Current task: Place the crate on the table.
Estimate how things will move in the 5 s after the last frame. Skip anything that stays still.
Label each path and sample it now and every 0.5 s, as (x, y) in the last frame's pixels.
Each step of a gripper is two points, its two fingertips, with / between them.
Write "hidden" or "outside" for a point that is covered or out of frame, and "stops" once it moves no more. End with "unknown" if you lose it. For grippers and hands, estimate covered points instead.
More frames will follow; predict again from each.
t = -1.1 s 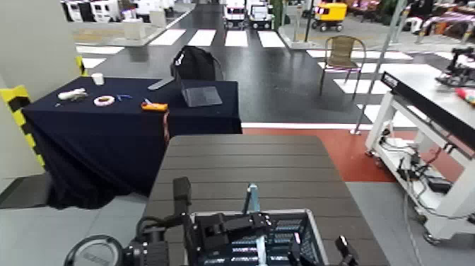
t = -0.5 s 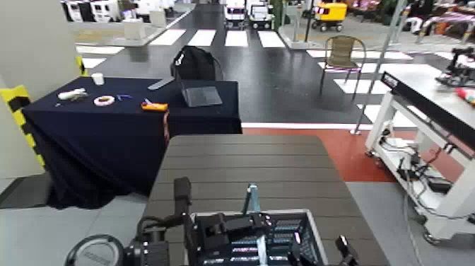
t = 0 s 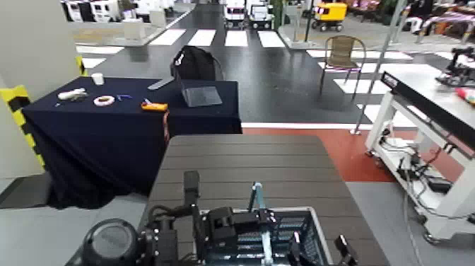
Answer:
blue plastic crate with handle: (263, 255) (263, 242) (263, 230) (265, 219) (265, 216) (263, 220) stops
left gripper: (273, 215)/(275, 221) (275, 200)/(277, 206) (277, 184)/(278, 190) (276, 173)/(278, 179) (274, 171)/(275, 177) (271, 174)/(273, 180) (273, 175)/(272, 182) (275, 175)/(268, 186) (270, 173)/(259, 189) (249, 174)/(244, 188) (210, 178)/(223, 187)

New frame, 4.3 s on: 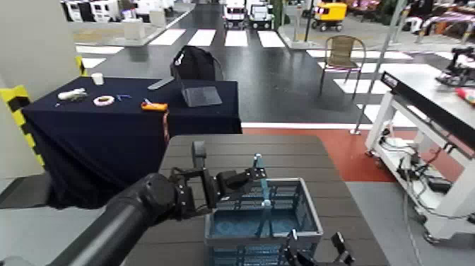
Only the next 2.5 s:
left gripper: (265, 172)/(252, 188) (225, 176)/(231, 187) (186, 180)/(210, 186) (146, 184)/(189, 185) (135, 201)/(181, 202) (123, 217)/(174, 219)
right gripper: (294, 231)/(338, 234) (296, 232)/(341, 235) (299, 233)/(344, 236) (301, 233)/(347, 236) stops

